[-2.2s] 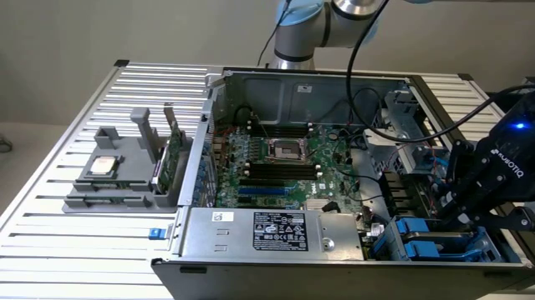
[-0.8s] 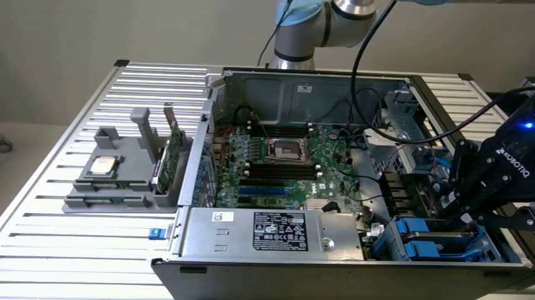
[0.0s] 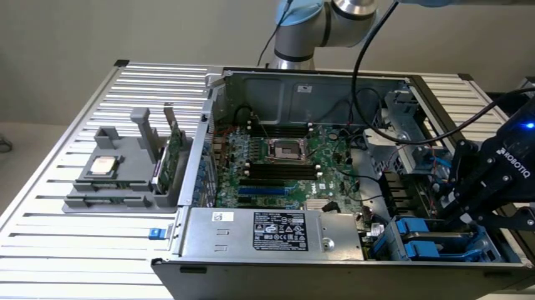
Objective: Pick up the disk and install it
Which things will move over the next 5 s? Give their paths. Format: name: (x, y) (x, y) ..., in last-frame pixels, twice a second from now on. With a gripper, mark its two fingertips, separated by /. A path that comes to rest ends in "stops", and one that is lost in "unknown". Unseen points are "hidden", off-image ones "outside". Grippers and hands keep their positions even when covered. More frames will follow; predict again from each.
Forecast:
gripper: (448, 225)/(445, 220) (449, 226)/(446, 221) (449, 228)/(447, 223) (448, 227)/(445, 223) (449, 226)/(446, 221) (453, 228)/(445, 216) (456, 231)/(444, 212) (456, 230)/(444, 211) stops

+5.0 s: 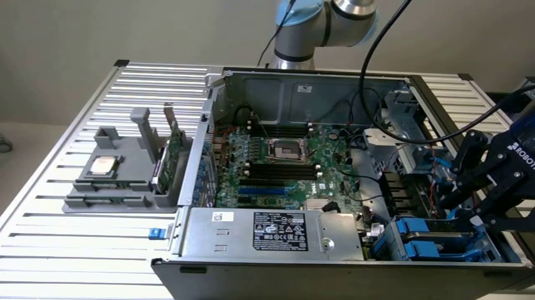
gripper: (457, 227)/(446, 208) (457, 227)/(445, 207) (460, 224)/(448, 205) (463, 225)/(451, 205) (465, 227)/(453, 207) (467, 228)/(455, 208) (470, 233)/(458, 212) (472, 236)/(460, 215) (472, 236)/(460, 215) (473, 237)/(461, 216) (471, 234)/(463, 222)

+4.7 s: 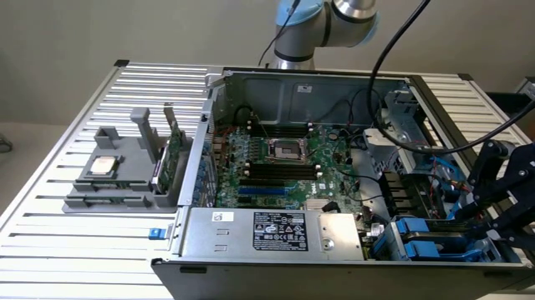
gripper: (473, 238)/(461, 217) (469, 232)/(465, 224) (468, 231)/(465, 226) (466, 231)/(463, 226) (466, 230)/(463, 225) (463, 229)/(460, 224) (454, 228)/(451, 222) stops

